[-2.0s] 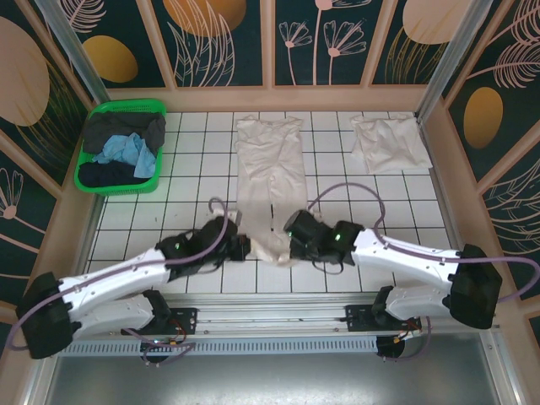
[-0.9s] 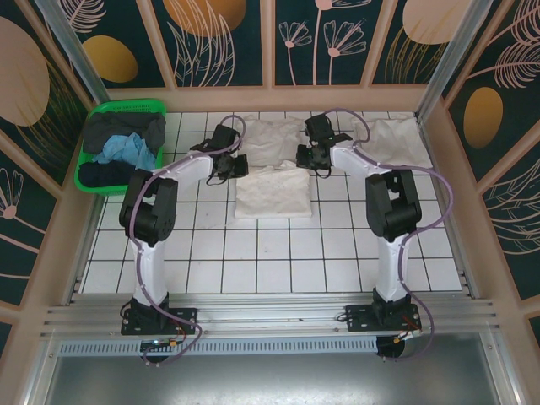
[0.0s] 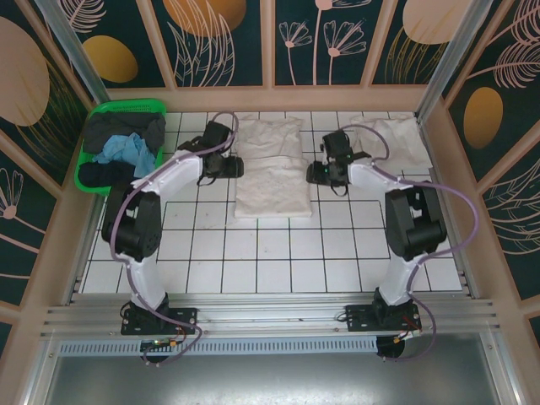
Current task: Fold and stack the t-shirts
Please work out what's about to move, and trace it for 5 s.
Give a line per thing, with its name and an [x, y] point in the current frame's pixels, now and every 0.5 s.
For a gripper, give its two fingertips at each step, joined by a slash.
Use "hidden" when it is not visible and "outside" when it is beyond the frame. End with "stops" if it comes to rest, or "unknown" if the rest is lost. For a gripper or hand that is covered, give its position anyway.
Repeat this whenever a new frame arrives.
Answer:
robot's left gripper: [223, 171]/[238, 170] [235, 200]/[242, 199] [232, 203]/[240, 202] [238, 202]/[242, 202] [238, 197]/[238, 197] [235, 213]/[235, 213] [231, 204]/[240, 203] [246, 218]/[252, 217] [237, 218]/[249, 216] [239, 227]/[252, 225] [246, 227]/[246, 227]
robot's right gripper: [311, 177]/[323, 178] [302, 200]/[309, 200] [304, 201]/[304, 201] [303, 201]/[303, 201] [306, 198]/[306, 199] [309, 216]/[310, 216] [303, 197]/[309, 198] [301, 220]/[307, 220] [311, 216]/[323, 217] [304, 226]/[317, 228] [308, 223]/[308, 223]

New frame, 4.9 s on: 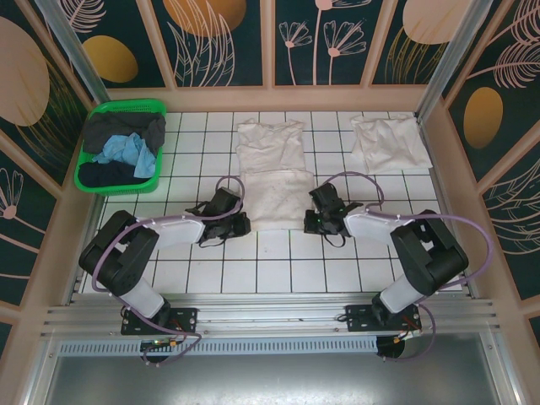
white t-shirt: [273, 175] [272, 180] [270, 168] [265, 165] [266, 161] [267, 161] [271, 168] [276, 174] [280, 180] stops
robot's left gripper: [245, 227]/[247, 227] [243, 227]/[243, 227] [242, 177]/[242, 177] [232, 145]/[232, 145] [228, 130]/[236, 128] [236, 134]/[248, 132] [244, 137]/[256, 136] [230, 131]/[247, 129] [238, 164]/[254, 163] [250, 194]/[264, 194] [246, 193]/[261, 192]
robot's right gripper: [309, 225]/[311, 225] [311, 219]/[312, 219] [306, 178]/[306, 178] [301, 146]/[301, 146] [302, 141]/[302, 141] [304, 140]/[315, 143] [289, 136]/[296, 138] [303, 159]/[309, 160] [302, 182]/[313, 183] [307, 180]/[314, 181] [296, 157]/[305, 158]

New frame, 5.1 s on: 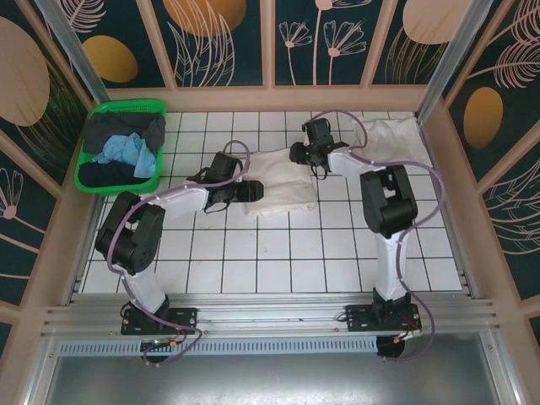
white t-shirt: [281, 181] [288, 187] [293, 189] [292, 187] [292, 185] [299, 179] [307, 174] [314, 168] [341, 158] [368, 149] [389, 141]
robot's left gripper: [245, 192]/[260, 192] [248, 194]/[261, 193] [252, 184]/[265, 184] [252, 184]/[265, 184] [252, 185]/[265, 184] [253, 185]/[265, 184] [237, 183]/[253, 183] [229, 188]/[245, 188] stops
robot's right gripper: [295, 154]/[303, 155] [316, 185]/[323, 186] [309, 205]/[325, 214] [304, 199]/[313, 208] [299, 188]/[312, 195] [308, 196]/[313, 199] [325, 174]/[325, 174] [334, 157]/[334, 157] [368, 124]/[368, 124] [407, 124]/[408, 124] [411, 127]/[428, 128]

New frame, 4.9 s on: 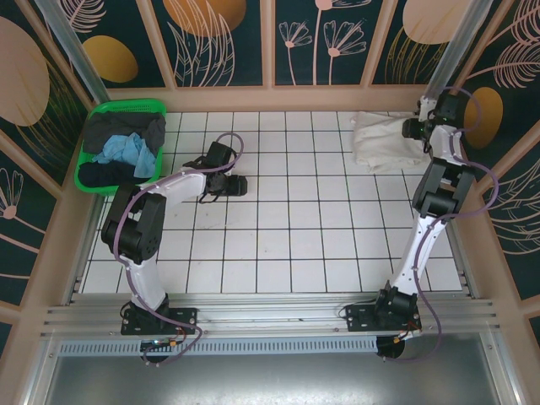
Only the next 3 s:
robot's left gripper: [226, 188]/[242, 188] [223, 187]/[240, 186] [222, 192]/[238, 192] [220, 191]/[237, 191] [219, 189]/[236, 188] [207, 174]/[235, 172] [152, 177]/[184, 169]
robot's right gripper: [407, 128]/[420, 129] [409, 132]/[431, 136] [406, 152]/[421, 157] [400, 120]/[415, 124] [394, 127]/[411, 135] [392, 120]/[417, 131] [368, 177]/[397, 183]

